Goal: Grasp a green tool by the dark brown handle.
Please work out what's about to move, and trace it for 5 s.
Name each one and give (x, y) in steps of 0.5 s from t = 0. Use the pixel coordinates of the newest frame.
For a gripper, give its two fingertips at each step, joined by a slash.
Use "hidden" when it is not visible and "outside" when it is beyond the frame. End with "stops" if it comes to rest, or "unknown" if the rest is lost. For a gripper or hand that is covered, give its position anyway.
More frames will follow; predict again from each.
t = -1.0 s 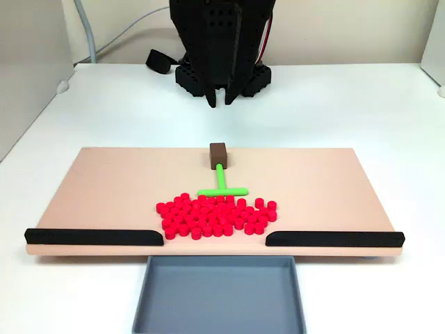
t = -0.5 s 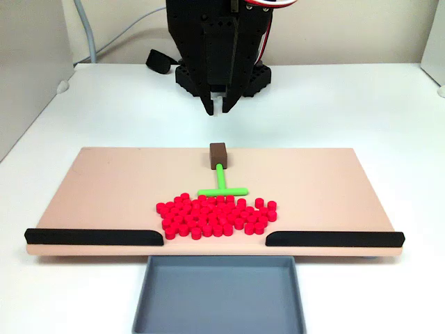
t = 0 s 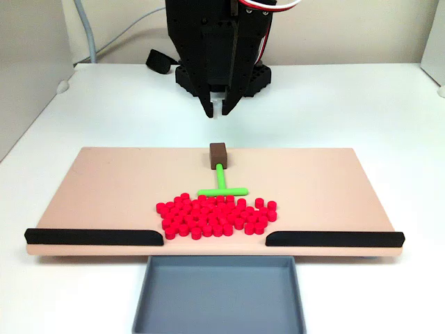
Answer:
gripper: (215, 117)/(215, 117) (205, 119)/(205, 119) (205, 131)/(205, 131) (209, 135)/(211, 135) (209, 142)/(240, 140) (201, 152)/(236, 151) (201, 160)/(232, 159) (209, 162)/(233, 160) (209, 161)/(227, 160) (209, 162)/(221, 161) (210, 156)/(221, 156)

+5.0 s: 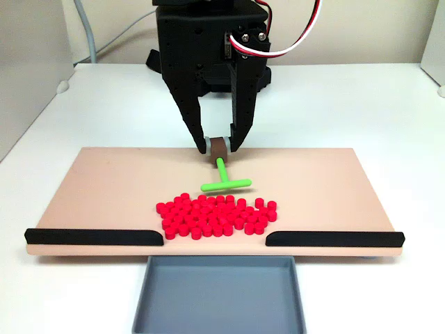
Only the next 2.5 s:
green T-shaped tool with brown handle: (222, 166) (220, 144) (224, 131) (229, 131) (229, 131) (236, 131)
gripper: (210, 156)/(221, 156) (209, 135)/(221, 135) (216, 122)/(228, 122) (221, 122)/(232, 122) (221, 122)/(233, 122) (227, 122)/(239, 122)

